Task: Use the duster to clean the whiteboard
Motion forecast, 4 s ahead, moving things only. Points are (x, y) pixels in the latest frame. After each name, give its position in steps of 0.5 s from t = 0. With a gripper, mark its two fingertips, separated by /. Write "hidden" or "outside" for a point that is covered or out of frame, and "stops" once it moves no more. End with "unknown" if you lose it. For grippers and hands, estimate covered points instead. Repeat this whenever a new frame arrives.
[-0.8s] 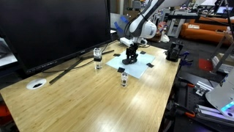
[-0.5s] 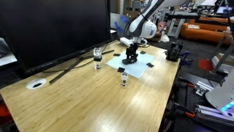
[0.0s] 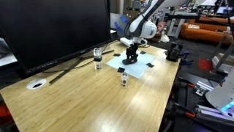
black whiteboard duster: (129, 61) (130, 62) (132, 63) (133, 64) (134, 66) (136, 68) (140, 69) (143, 70) (142, 70)
gripper: (131, 63)/(128, 61) (131, 63)/(128, 61) (132, 64)/(128, 61) (134, 67)/(130, 64) (136, 69)/(132, 66) (138, 71)/(134, 68) (141, 72)/(137, 69) (147, 73)/(141, 69) (144, 70)/(138, 67)

